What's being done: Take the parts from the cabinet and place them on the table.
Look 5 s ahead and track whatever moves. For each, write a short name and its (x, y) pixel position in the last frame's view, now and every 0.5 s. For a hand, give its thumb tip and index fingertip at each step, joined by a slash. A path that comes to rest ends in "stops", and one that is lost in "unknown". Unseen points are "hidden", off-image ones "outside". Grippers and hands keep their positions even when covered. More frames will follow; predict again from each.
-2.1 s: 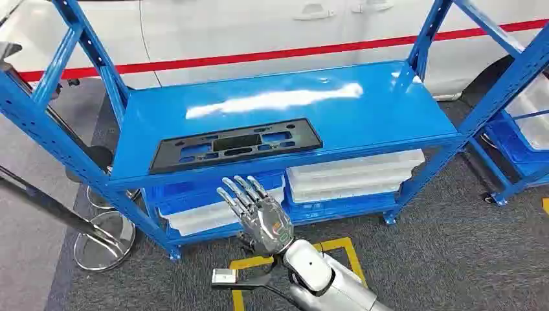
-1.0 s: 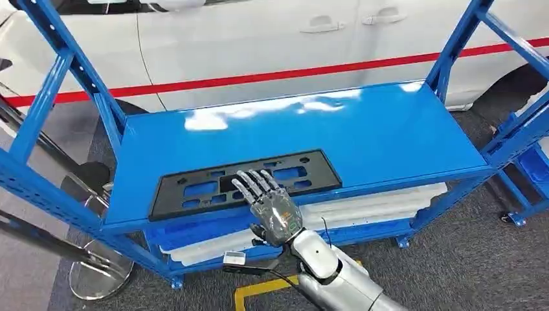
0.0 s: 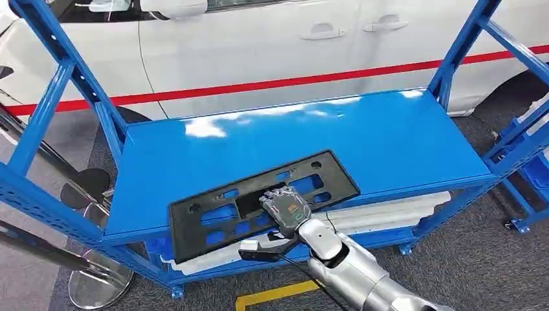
black plastic license plate bracket: (261, 204) (250, 199) (224, 186) (245, 169) (286, 174) (285, 193) (303, 207) (340, 218) (343, 220) (337, 220) (331, 220)
five-fingered robot hand: (269, 215)/(261, 198) (264, 207)/(257, 188) (261, 199)/(257, 179) (268, 215)/(276, 192) (269, 241)/(289, 215) (265, 253)/(287, 226) (278, 263)/(301, 240) (300, 271)/(325, 259) (302, 273)/(328, 262) (300, 272)/(326, 261) (297, 271)/(323, 260)

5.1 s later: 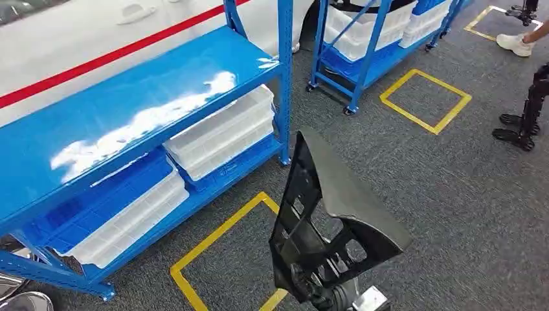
black plastic license plate bracket: (329, 220) (318, 221) (321, 224) (336, 228) (358, 233) (361, 231) (359, 228) (358, 224) (358, 220) stops
five-fingered robot hand: (297, 271)/(323, 260) (287, 271)/(311, 260) (288, 272)/(314, 261) (298, 274)/(326, 265) (309, 273)/(338, 264) (309, 271)/(340, 262) (309, 270)/(339, 260) (309, 268)/(339, 258) stops

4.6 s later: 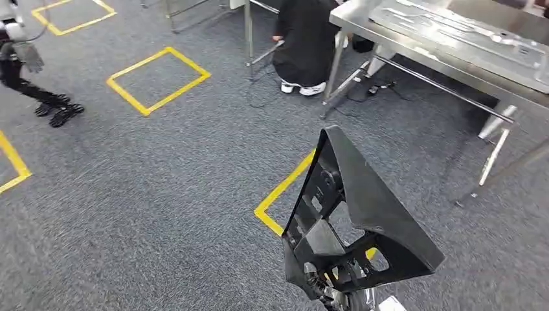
black plastic license plate bracket: (353, 218) (356, 216) (347, 220) (345, 216) (340, 222) (347, 216) (340, 220) (331, 208) (331, 194) (356, 180) (370, 184)
five-fingered robot hand: (308, 267)/(336, 256) (311, 265)/(337, 255) (309, 266)/(335, 254) (310, 264)/(335, 252) (306, 269)/(332, 256) (311, 265)/(336, 253) (306, 268)/(332, 255) (311, 262)/(337, 245) (323, 251)/(349, 232) (361, 229)/(378, 210) (385, 219)/(389, 197)

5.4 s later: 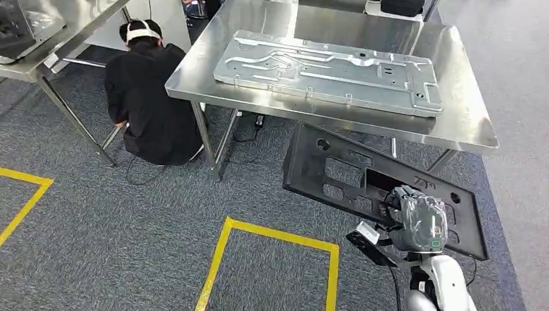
black plastic license plate bracket: (383, 190) (400, 185) (392, 180) (368, 180) (356, 182) (365, 177) (370, 172) (376, 170) (381, 174) (385, 174) (379, 176)
five-fingered robot hand: (389, 213)/(392, 192) (402, 204)/(403, 185) (397, 199)/(395, 179) (374, 198)/(370, 178) (363, 199)/(357, 179) (368, 194)/(362, 173) (371, 188)/(365, 168) (376, 186)/(369, 166) (379, 188)/(373, 168) (383, 188)/(378, 166) (383, 190)/(380, 164)

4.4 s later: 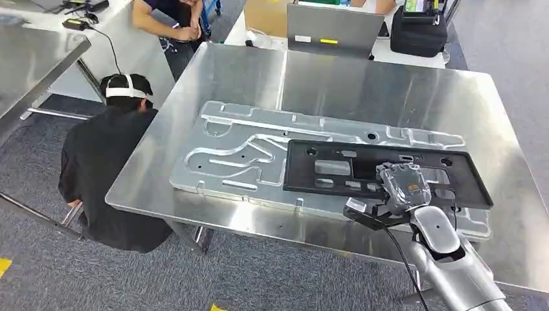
black plastic license plate bracket: (386, 174) (380, 176) (377, 178) (383, 174) (375, 157) (374, 134) (362, 113) (355, 94) (349, 76) (338, 59) (328, 43)
five-fingered robot hand: (383, 187)/(377, 167) (383, 189)/(379, 164) (382, 193)/(380, 161) (378, 205)/(376, 155) (378, 207)/(375, 156) (377, 210)/(372, 160) (367, 230)/(362, 180) (356, 255)/(357, 203) outside outside outside

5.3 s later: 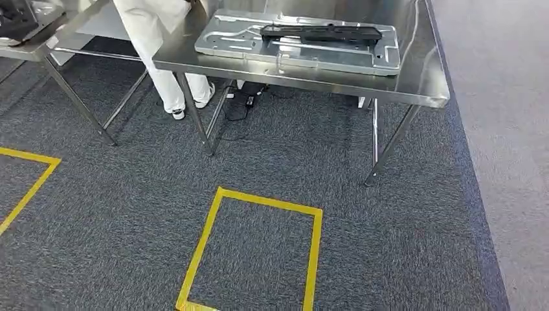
black plastic license plate bracket: (321, 35) (348, 34) (395, 40) (448, 55) (499, 72) (528, 84) hidden hidden hidden hidden hidden

